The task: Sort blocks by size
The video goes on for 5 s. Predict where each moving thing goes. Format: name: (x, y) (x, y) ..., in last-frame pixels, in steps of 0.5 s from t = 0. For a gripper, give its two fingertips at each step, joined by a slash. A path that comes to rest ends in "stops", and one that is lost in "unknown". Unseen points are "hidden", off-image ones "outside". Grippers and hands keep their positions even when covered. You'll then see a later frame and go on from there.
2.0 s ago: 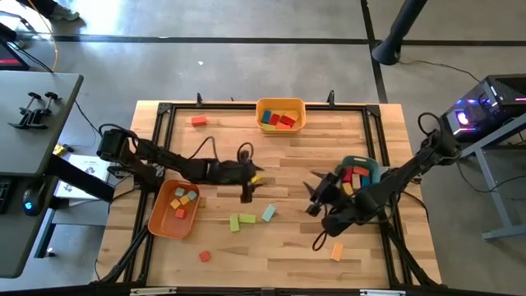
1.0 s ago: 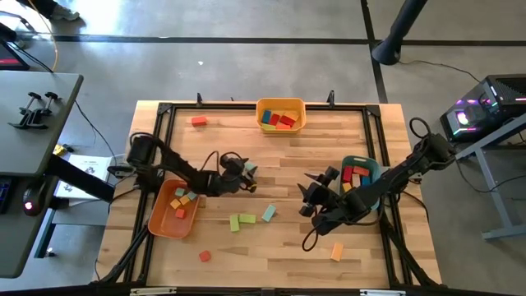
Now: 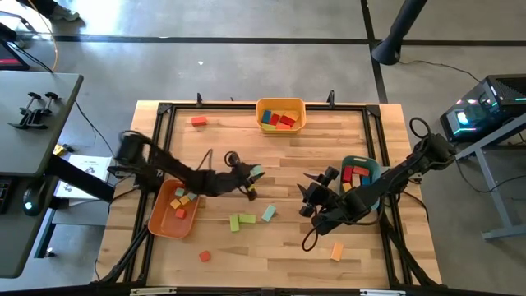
small teal cube: (256, 171) (235, 209) (213, 215) hidden hidden (167, 215) stops
long red block: (199, 121) (199, 121) (199, 121) (199, 121) (199, 121) (199, 121) (199, 121) (199, 121) (198, 121) (205, 128) (242, 157)
robot's left gripper: (261, 167)/(263, 171) (245, 208)/(242, 214) (225, 215)/(224, 220) (178, 215)/(180, 219) (165, 209)/(171, 214) (173, 204)/(179, 211) (199, 158)/(207, 164) (226, 142)/(233, 149) (207, 115)/(215, 120) (197, 117)/(203, 120) (230, 142)/(235, 146)

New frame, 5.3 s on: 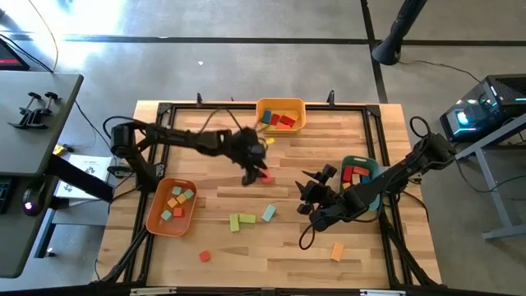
long red block: (265, 175) (270, 182) (275, 189) (277, 187) (284, 191) (293, 198) (292, 201) (293, 202) (294, 201) (296, 203) hidden
robot's left gripper: (266, 168)/(266, 175) (280, 185)/(278, 194) (284, 180)/(279, 194) (277, 183)/(273, 194) (288, 191)/(287, 196) (295, 200)/(295, 204) (295, 202)/(294, 206) (295, 203)/(294, 207) (297, 202)/(296, 206) (298, 199)/(296, 207) (301, 188)/(300, 196)
robot's right gripper: (296, 181)/(302, 171) (299, 184)/(305, 174) (304, 185)/(310, 175) (305, 185)/(311, 175) (304, 197)/(308, 187) (302, 208)/(300, 198) (300, 207)/(298, 197) (298, 209)/(296, 199) (296, 210)/(293, 198) (295, 208)/(294, 201) (336, 198)/(340, 192)

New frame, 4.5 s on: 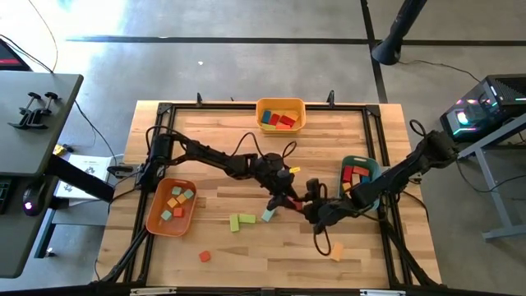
robot's left gripper: (298, 199)/(296, 207) (301, 188)/(300, 196) (302, 195)/(300, 205) (303, 195)/(300, 204) (303, 195)/(300, 204) (303, 195)/(300, 204) (303, 195)/(301, 204) (303, 194)/(301, 204) (303, 194)/(301, 204) (303, 193)/(302, 202) (303, 186)/(301, 197)
robot's right gripper: (295, 208)/(294, 201) (336, 198)/(340, 192) (365, 198)/(371, 194) (356, 190)/(363, 186) (354, 193)/(364, 186) (363, 187)/(375, 180) (357, 191)/(368, 183) (360, 186)/(371, 180) (353, 184)/(363, 178) (352, 182)/(361, 176) (329, 171)/(338, 164)

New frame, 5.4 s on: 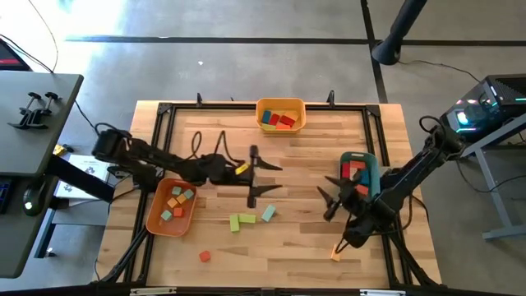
long light blue block: (269, 213) (269, 213) (269, 213) (268, 209) (268, 203) (268, 196) (269, 188) (273, 186) (273, 182) (280, 117) hidden
robot's left gripper: (284, 170)/(284, 185) (271, 162)/(273, 174) (262, 164)/(264, 176) (251, 160)/(255, 171) (251, 160)/(256, 172) (251, 161)/(255, 172) (251, 161)/(255, 172) (251, 161)/(255, 172) (249, 161)/(254, 172) (244, 158)/(250, 168) (244, 156)/(250, 167)
robot's right gripper: (318, 185)/(325, 175) (300, 202)/(303, 190) (277, 206)/(275, 195) (270, 217)/(264, 208) (268, 217)/(263, 208) (270, 199)/(266, 189) (268, 197)/(263, 186) (272, 193)/(268, 182) (269, 186)/(268, 180) (276, 124)/(279, 119) (271, 115)/(274, 110)

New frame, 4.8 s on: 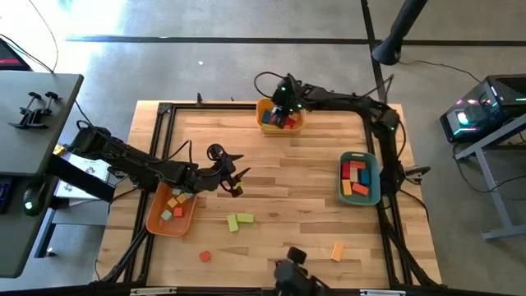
long green block: (233, 223) (233, 223) (233, 223) (233, 223) (233, 223) (236, 222) (243, 221) (251, 221) (252, 213) (256, 199) (273, 193)
long green block: (245, 218) (245, 218) (245, 218) (245, 218) (245, 218) (247, 217) (252, 214) (256, 211) stops
robot's left gripper: (244, 156)/(250, 167) (244, 157)/(250, 167) (242, 166)/(248, 177) (244, 189)/(247, 201) (239, 227)/(235, 240) (232, 213)/(231, 224) (247, 215)/(246, 226) (252, 215)/(251, 226) (254, 217)/(254, 222) (258, 195)/(258, 200) (261, 197)/(261, 202)
robot's right gripper: (274, 115)/(277, 110) (271, 115)/(276, 108) (276, 114)/(278, 108) (287, 177)/(287, 172) (294, 195)/(294, 190) (293, 191)/(294, 186) (293, 192)/(294, 186) (294, 192)/(294, 187) (294, 204)/(293, 198) (270, 202)/(267, 190) (260, 203)/(255, 193)

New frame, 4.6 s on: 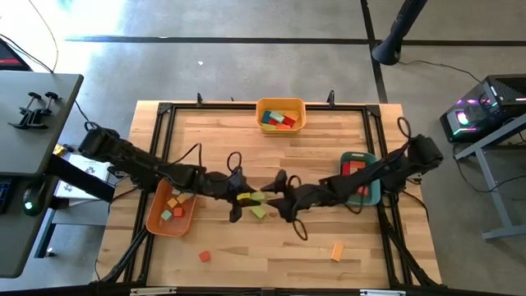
long green block: (256, 197) (277, 192) (298, 187) hidden hidden hidden hidden hidden hidden hidden hidden
robot's left gripper: (260, 196)/(260, 201) (261, 197)/(261, 203) (259, 187)/(260, 198) (259, 185)/(260, 196) (259, 185)/(261, 196) (264, 193)/(266, 204) stops
robot's right gripper: (266, 201)/(262, 190) (259, 202)/(255, 193) (283, 197)/(283, 190) (352, 178)/(357, 174) (359, 175)/(365, 172) (356, 174)/(364, 169) (360, 172)/(369, 167) (353, 175)/(361, 169) (345, 172)/(352, 167) (351, 175)/(354, 172) (358, 178)/(360, 176)

